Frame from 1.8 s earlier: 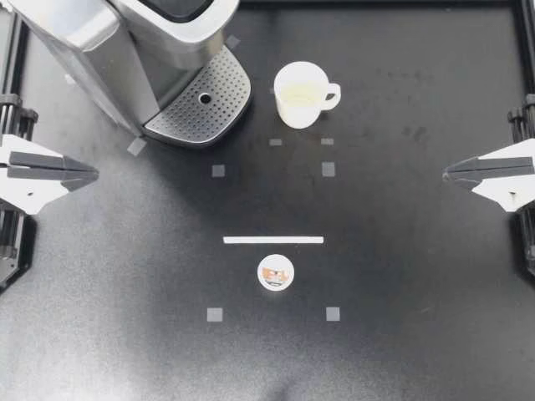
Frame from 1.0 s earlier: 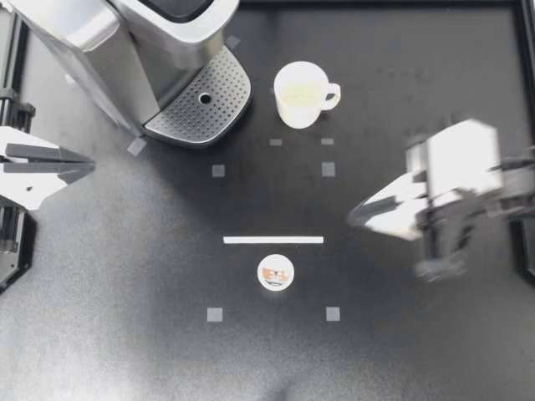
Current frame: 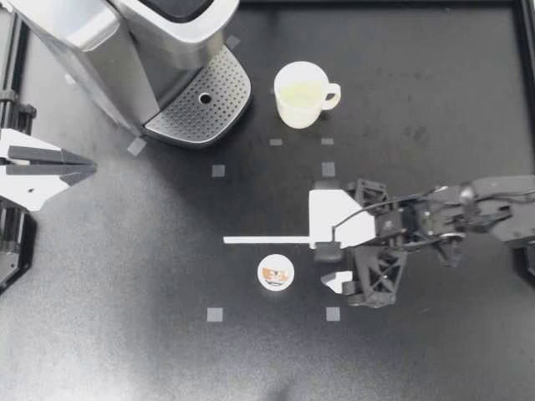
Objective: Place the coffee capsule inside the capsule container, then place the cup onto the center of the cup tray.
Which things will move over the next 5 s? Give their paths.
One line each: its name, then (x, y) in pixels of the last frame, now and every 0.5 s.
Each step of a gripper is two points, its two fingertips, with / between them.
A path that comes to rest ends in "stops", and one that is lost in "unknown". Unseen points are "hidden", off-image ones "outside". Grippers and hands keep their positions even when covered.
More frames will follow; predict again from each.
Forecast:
white coffee capsule: (276, 272) (276, 272) (276, 272) (276, 272) (276, 272) (284, 269) (296, 262) (309, 256) stops
robot's left gripper: (93, 166)/(93, 172) (93, 167)/(93, 173) (93, 167)/(92, 173) (92, 167)/(92, 173) (92, 166)/(91, 172) (141, 165)/(141, 170) (183, 114)/(184, 120) (210, 81)/(211, 87) (206, 76)/(207, 80) (195, 53)/(196, 57) (190, 36)/(191, 40)
robot's right gripper: (325, 289)/(325, 227) (301, 298)/(300, 235) (286, 306)/(285, 243) (275, 307)/(273, 245) (273, 296)/(273, 256) (269, 285)/(270, 243) (287, 274)/(290, 232) (307, 274)/(310, 234) (315, 273)/(317, 233) (312, 272)/(315, 232) (310, 272)/(312, 232)

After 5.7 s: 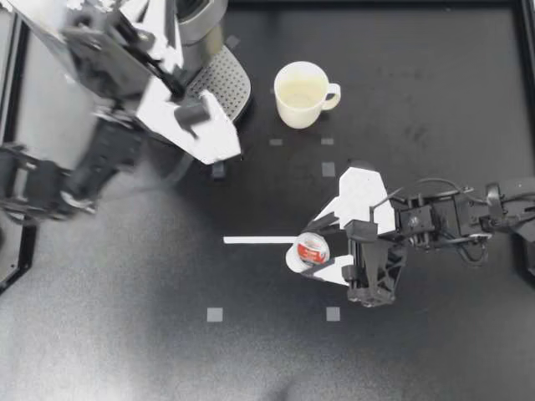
white coffee capsule: (308, 253) (304, 252) (300, 251) (295, 232) (278, 140) (260, 72) (241, 42) (222, 12) (213, 15) (210, 17) (207, 18)
silver coffee machine lid: (174, 8) (168, 6) (155, 4) (146, 3) stops
robot's right gripper: (306, 272)/(309, 231) (303, 272)/(306, 231) (298, 270)/(301, 229) (295, 269)/(298, 227) (276, 182)/(283, 138) (262, 52)/(279, 3) (224, 35)/outside (218, 29)/outside (209, 32)/outside (199, 36)/outside (194, 44)/outside

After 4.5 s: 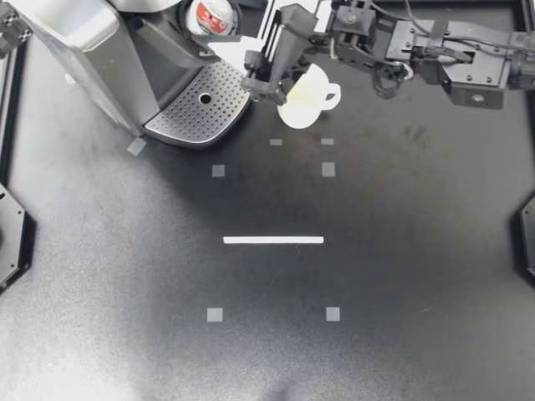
silver coffee machine lid: (146, 3) (146, 3) (146, 3) (146, 3) (160, 6) (172, 9) (175, 10) stops
robot's left gripper: outside outside outside outside outside outside outside/(166, 2) outside outside outside outside
robot's right gripper: (199, 36)/outside (194, 44)/outside (257, 51)/outside (329, 78)/(346, 19) (347, 79)/(361, 25) (348, 79)/(362, 25) (347, 86)/(361, 33) (358, 61)/(377, 14) (359, 68)/(372, 23) (344, 95)/(344, 59) (337, 103)/(338, 67)

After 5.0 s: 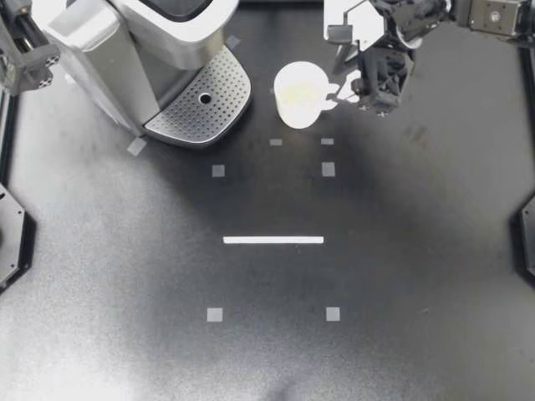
cream cup with handle: (303, 94) (303, 94) (303, 94) (292, 91) (251, 86) (231, 82) (225, 83) (214, 80) stops
robot's left gripper: outside outside outside outside/(78, 1) outside/(78, 2) (75, 1)/(79, 6) (76, 4)/(80, 10) (69, 7)/(73, 12) (64, 7)/(68, 12) (69, 7)/(72, 12) outside
robot's right gripper: (337, 103)/(338, 67) (336, 107)/(338, 73) (333, 101)/(333, 87) (327, 87)/(328, 81) (281, 86)/(281, 80) (262, 84)/(262, 78) (256, 85)/(256, 79) (241, 83)/(241, 77) (240, 89)/(241, 74) (246, 102)/(247, 65) (282, 102)/(285, 63)

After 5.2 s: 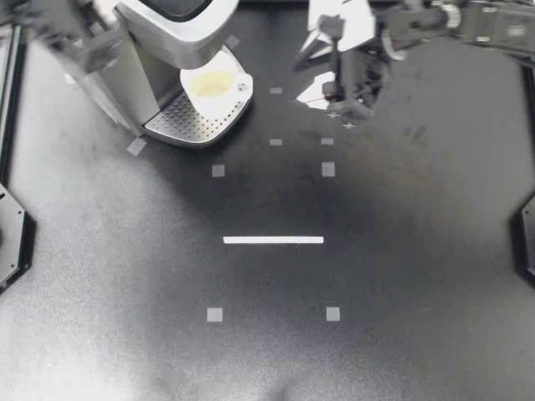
robot's right gripper: (293, 102)/(298, 62) (306, 118)/(312, 77) (308, 117)/(314, 76) (306, 115)/(313, 74) (304, 117)/(311, 76) (302, 119)/(309, 78) (301, 117)/(308, 76) (304, 120)/(311, 79) (304, 121)/(311, 80) (304, 121)/(311, 80) (304, 125)/(311, 84)

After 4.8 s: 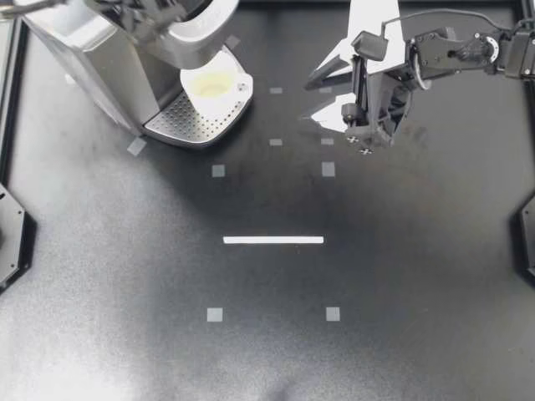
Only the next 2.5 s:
robot's left gripper: outside (184, 18)/(185, 24) (182, 94)/(183, 100) (183, 96)/(183, 102) (183, 96)/(184, 102) (183, 100)/(184, 106)
robot's right gripper: (304, 121)/(311, 80) (304, 133)/(310, 91) (303, 137)/(319, 86) (333, 127)/(351, 77) (333, 125)/(351, 74) (333, 120)/(353, 69)

